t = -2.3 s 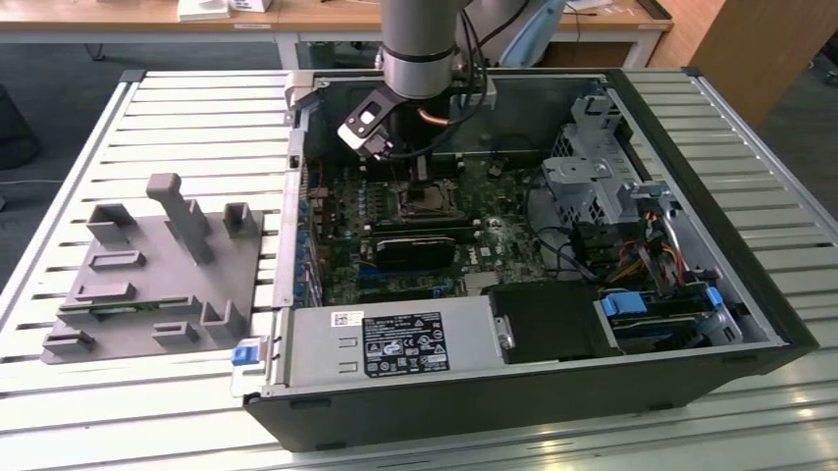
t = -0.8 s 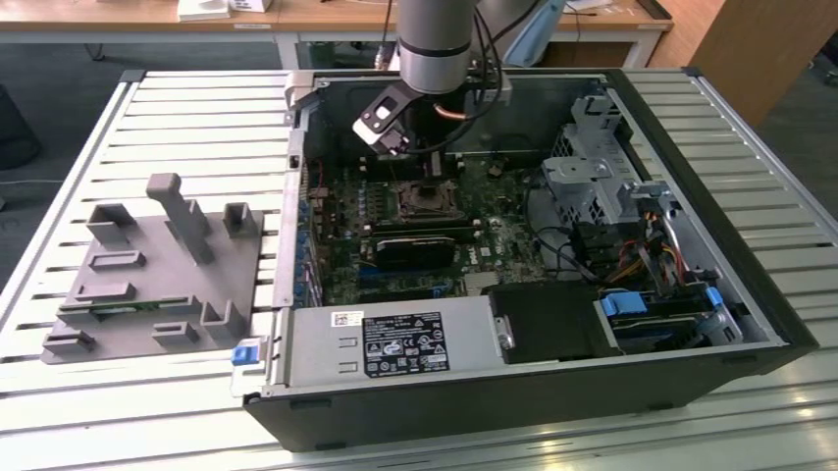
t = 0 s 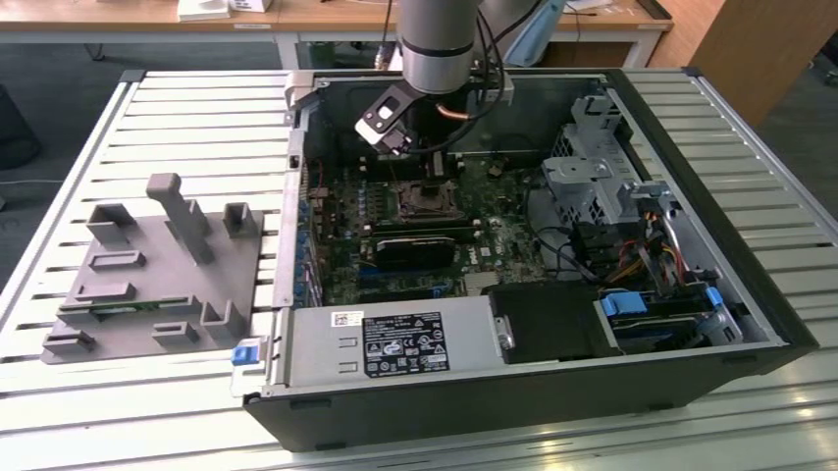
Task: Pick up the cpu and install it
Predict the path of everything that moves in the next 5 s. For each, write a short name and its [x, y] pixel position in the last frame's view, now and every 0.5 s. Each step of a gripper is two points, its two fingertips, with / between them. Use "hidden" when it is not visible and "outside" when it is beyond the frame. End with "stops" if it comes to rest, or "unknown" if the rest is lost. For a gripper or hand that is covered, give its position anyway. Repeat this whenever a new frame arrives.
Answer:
gripper: [429, 200]/[429, 200] [429, 200]/[429, 199] [429, 197]/[429, 197] [429, 193]/[429, 192] [430, 186]/[430, 186] [431, 176]/[431, 176] [432, 167]/[432, 167] stops

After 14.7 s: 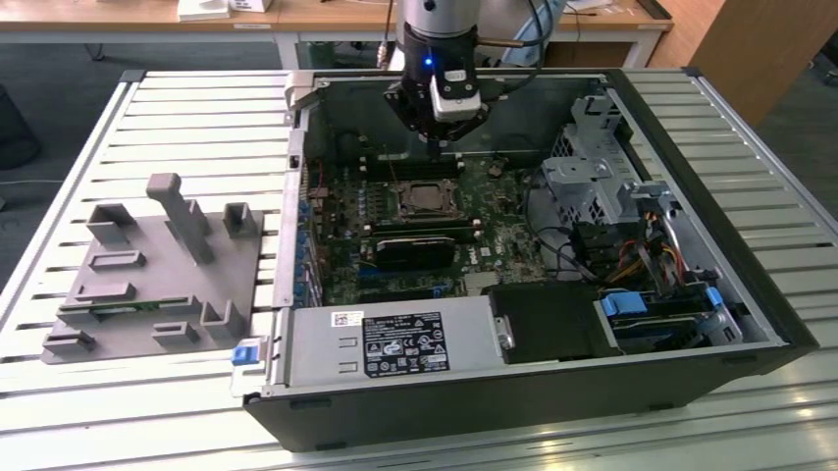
gripper: [434, 163]/[433, 163] [434, 163]/[433, 163] [433, 163]/[433, 163] [433, 162]/[433, 162] [433, 162]/[432, 162] [432, 162]/[432, 163] [423, 163]/[423, 163] [414, 164]/[413, 164] [405, 164]/[404, 164] [398, 165]/[398, 165] [390, 166]/[390, 166]

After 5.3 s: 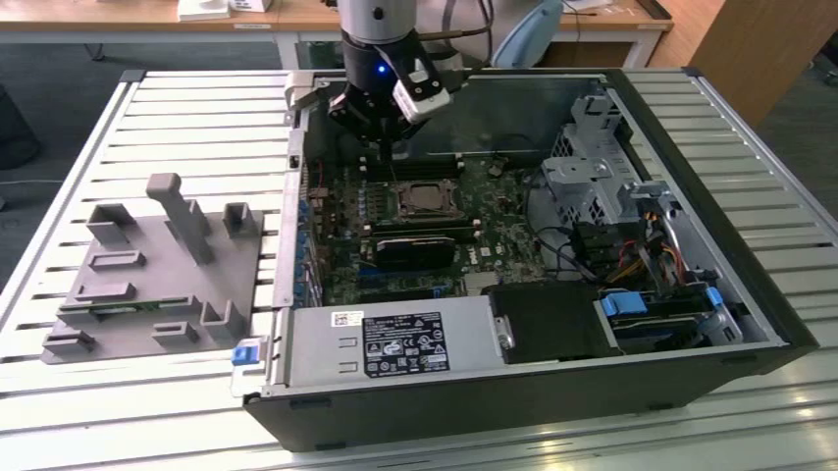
thin metal socket lever: [393, 171] [393, 171] [393, 171] [393, 171] [395, 169] [409, 170] [418, 172] stops
gripper: [387, 167]/[386, 167] [382, 167]/[382, 167] [379, 164]/[379, 164] [378, 160]/[377, 160] [382, 160]/[382, 160] [396, 159]/[395, 159] [409, 160]/[409, 160] [410, 161]/[409, 161] [411, 161]/[410, 161] [413, 163]/[413, 163] [417, 167]/[417, 167]

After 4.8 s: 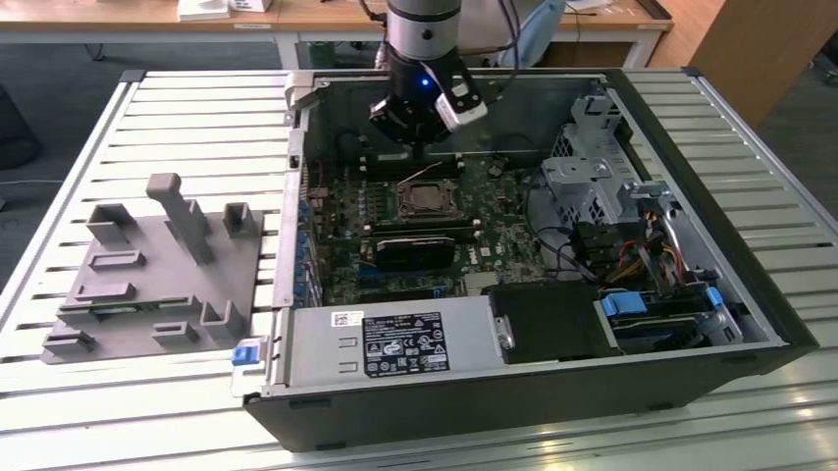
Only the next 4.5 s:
gripper: [416, 166]/[415, 166] [420, 169]/[419, 169] [422, 170]/[422, 170] [422, 172]/[422, 172] [424, 173]/[423, 173] [427, 175]/[426, 175] [428, 176]/[428, 176] stops

